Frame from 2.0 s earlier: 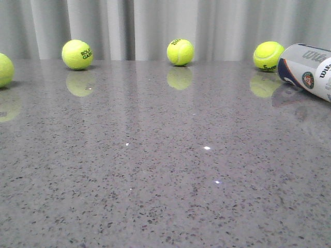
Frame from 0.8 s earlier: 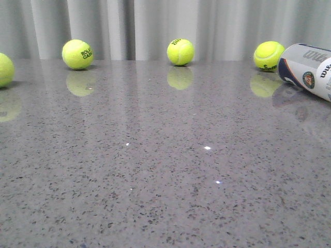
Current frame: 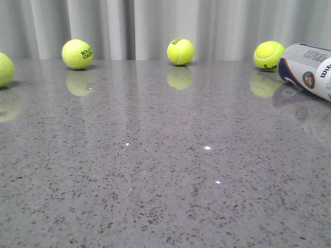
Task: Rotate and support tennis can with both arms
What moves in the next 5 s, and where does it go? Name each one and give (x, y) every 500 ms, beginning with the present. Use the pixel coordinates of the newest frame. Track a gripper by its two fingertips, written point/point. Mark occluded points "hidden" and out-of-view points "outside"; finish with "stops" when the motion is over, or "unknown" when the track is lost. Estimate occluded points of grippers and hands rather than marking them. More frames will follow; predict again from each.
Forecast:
clear Wilson tennis can: (322, 73) (322, 73) (320, 73) (310, 48) (259, 48) (197, 73) (190, 90) stops
right black gripper: outside outside (322, 89)/(330, 79) (316, 63)/(330, 53) (273, 64)/(282, 53) (218, 94)/(218, 79) (212, 112)/(211, 93) (214, 108)/(210, 87) (216, 93)/(209, 67) (214, 66)/(208, 43) (209, 26)/(206, 8)

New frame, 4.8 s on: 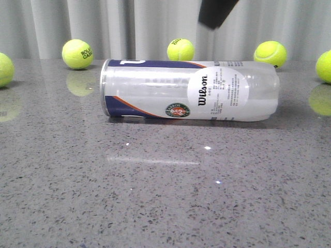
clear Wilson tennis can: (190, 90) (190, 90) (189, 90) (189, 90) (189, 89) (189, 89) (189, 89) (189, 89) (189, 88) (189, 89) (193, 84)
left black gripper: outside outside outside outside outside outside outside outside (77, 5)/(44, 53) (113, 12)/(93, 68) (135, 33)/(127, 59)

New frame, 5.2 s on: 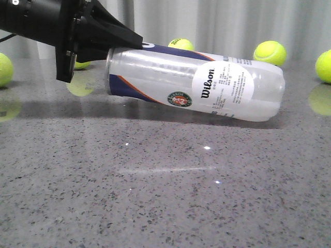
clear Wilson tennis can: (195, 82) (148, 47) (28, 4) (17, 28) (6, 53) (0, 65) (0, 61) stops

